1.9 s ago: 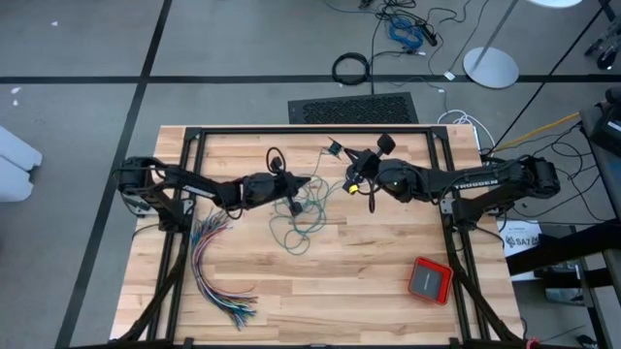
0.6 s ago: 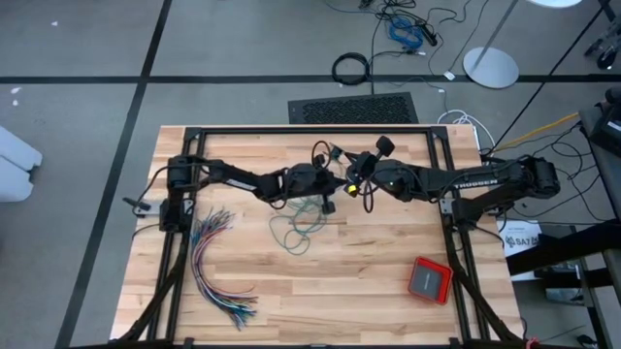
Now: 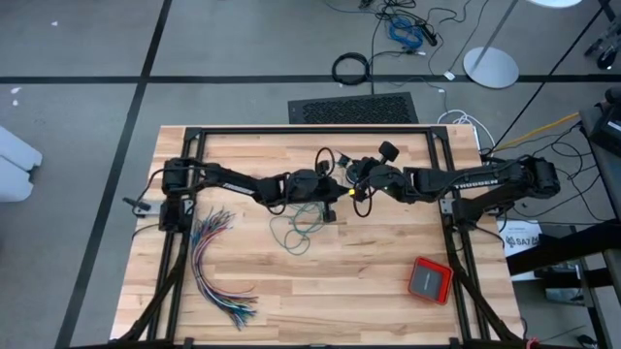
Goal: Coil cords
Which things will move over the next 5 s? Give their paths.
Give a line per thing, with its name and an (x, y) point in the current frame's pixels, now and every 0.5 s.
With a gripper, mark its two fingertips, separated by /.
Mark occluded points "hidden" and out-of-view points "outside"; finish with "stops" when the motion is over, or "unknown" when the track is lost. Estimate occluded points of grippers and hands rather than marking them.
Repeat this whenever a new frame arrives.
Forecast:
black spool with green cord: (343, 161) (343, 162) (339, 162) (336, 162) (336, 164) (337, 165) (338, 165) (346, 154) (349, 151) stops
robot's left gripper: (351, 190)/(351, 190) (350, 198)/(350, 198) (341, 196)/(341, 196) (334, 184)/(334, 184) (338, 188)/(338, 188) (350, 193)/(350, 193) (349, 202)/(349, 202) (345, 200)/(345, 200) (339, 186)/(340, 191) (322, 188)/(323, 193) (324, 174)/(326, 179)
robot's right gripper: (354, 161)/(354, 161) (352, 162)/(352, 162) (348, 163)/(348, 163) (346, 163)/(346, 163) (346, 163)/(346, 163) (346, 164)/(346, 164) (348, 166)/(348, 166) (356, 153)/(356, 153) (359, 152)/(359, 152) stops

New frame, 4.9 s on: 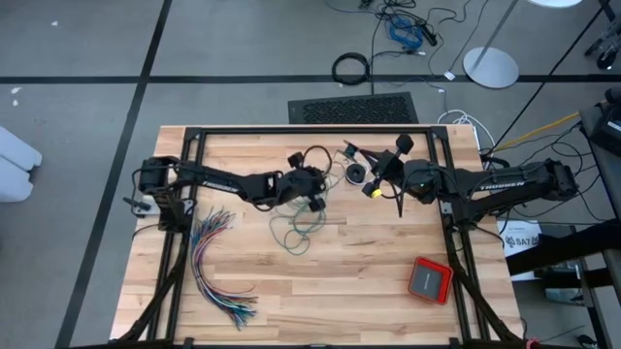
black spool with green cord: (350, 150) (350, 151) (350, 152) (350, 152) (349, 154) (349, 154) (348, 155) (344, 157) (340, 159) (338, 161) (336, 163)
robot's left gripper: (324, 172)/(326, 176) (328, 174)/(330, 179) (325, 176)/(327, 181) (330, 171)/(332, 176) (329, 173)/(332, 177) (328, 174)/(330, 178) (332, 175)/(333, 177) (331, 172)/(332, 172) (337, 170)/(337, 170) (343, 175)/(343, 175) (343, 176)/(343, 176)
robot's right gripper: (361, 151)/(361, 151) (361, 151)/(361, 151) (361, 152)/(361, 152) (361, 152)/(361, 152) (360, 153)/(360, 153) (360, 153)/(360, 153) (360, 153)/(360, 153) (359, 154)/(359, 154) (348, 159)/(348, 159) (339, 158)/(339, 158) (344, 162)/(344, 162)

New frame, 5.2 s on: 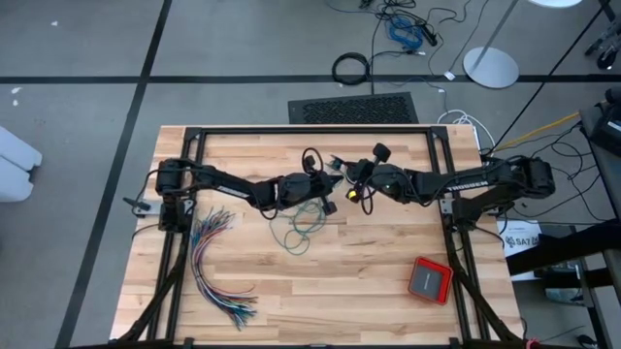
black spool with green cord: (336, 164) (340, 168) (343, 175) (338, 176) (337, 177) (337, 177) (338, 177) (338, 180) (340, 183) (347, 190) (350, 203)
robot's left gripper: (343, 177)/(343, 177) (334, 173)/(334, 173) (328, 170)/(328, 170) (329, 170)/(329, 170) (333, 172)/(334, 175) (333, 167)/(335, 173) (330, 169)/(331, 175) (330, 174)/(331, 182) (324, 169)/(326, 181) (309, 172)/(310, 184) (328, 193)/(327, 204)
robot's right gripper: (346, 163)/(346, 163) (349, 167)/(349, 167) (350, 173)/(350, 173) (346, 175)/(346, 175) (345, 170)/(345, 170) (345, 171)/(345, 171) (346, 172)/(346, 172) (346, 172)/(346, 172) (346, 174)/(346, 174) (352, 183)/(352, 183) (355, 197)/(355, 197)

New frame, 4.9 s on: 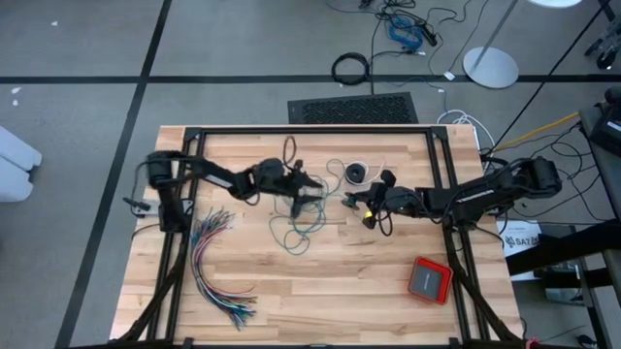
black spool with green cord: (350, 201) (348, 211) (347, 211) (347, 211) (347, 211) (347, 211) (346, 210) (345, 210) (343, 204) (348, 195) (353, 188)
robot's left gripper: (323, 188)/(323, 199) (337, 199)/(336, 210) (335, 203)/(334, 214) (339, 210)/(337, 221) (342, 209)/(342, 218) (342, 212)/(342, 216) (342, 213)/(342, 216) (341, 213)/(341, 217) (329, 202)/(328, 208) (322, 189)/(322, 195) (328, 183)/(329, 189)
robot's right gripper: (355, 194)/(355, 194) (357, 207)/(357, 207) (357, 208)/(357, 208) (357, 208)/(357, 208) (357, 209)/(357, 209) (354, 211)/(355, 210) (354, 209)/(354, 209) (353, 207)/(353, 207) (353, 201)/(353, 201) (357, 192)/(357, 192) (362, 185)/(362, 185)

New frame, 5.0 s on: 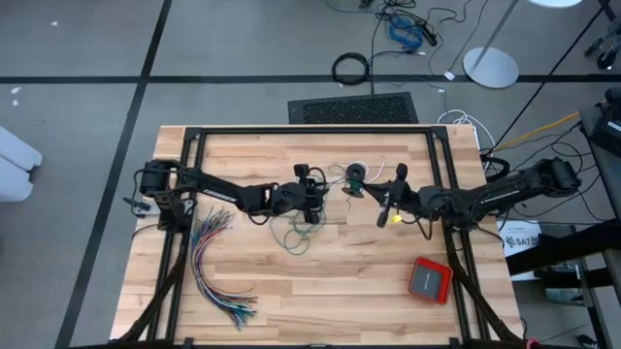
black spool with green cord: (353, 188) (356, 181) (356, 176) stops
robot's left gripper: (328, 183)/(329, 189) (333, 174)/(334, 180) (334, 173)/(336, 179) (336, 194)/(337, 200) (338, 190)/(341, 200) (343, 197)/(346, 207) (345, 195)/(347, 203) (345, 195)/(347, 201) (346, 191)/(348, 197) (346, 194)/(346, 194) (348, 189)/(348, 189)
robot's right gripper: (362, 185)/(362, 185) (367, 179)/(367, 179) (367, 174)/(367, 174) (368, 172)/(368, 172) (368, 172)/(368, 172) (368, 172)/(368, 172) (367, 173)/(367, 173) (367, 173)/(367, 173) (367, 173)/(367, 173) (367, 173)/(367, 173) (359, 176)/(359, 176)

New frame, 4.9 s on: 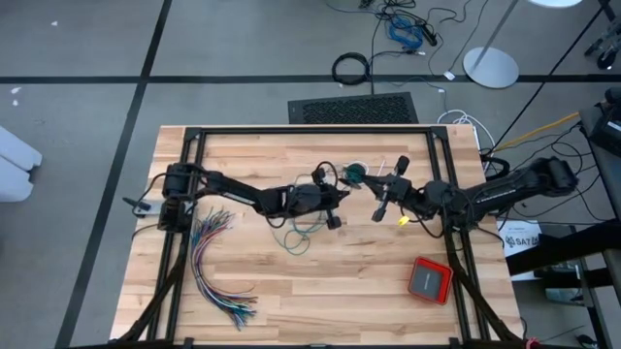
black spool with green cord: (353, 176) (344, 173) (327, 172) (329, 175) (332, 176) (336, 177) (338, 180) (341, 186) (344, 192) stops
robot's left gripper: (349, 192)/(349, 192) (351, 193)/(351, 193) (350, 194)/(350, 194) (346, 197)/(346, 197) (344, 198)/(344, 198) (342, 199)/(342, 199) (342, 198)/(342, 198) (343, 201)/(343, 201) (337, 194)/(337, 194) (329, 191)/(329, 191) (342, 189)/(342, 189)
robot's right gripper: (361, 176)/(361, 176) (354, 171)/(354, 171) (334, 170)/(334, 170) (334, 172)/(334, 172) (339, 172)/(339, 172) (342, 173)/(342, 173) (345, 177)/(345, 177) (347, 183)/(347, 183) (354, 190)/(354, 190) stops

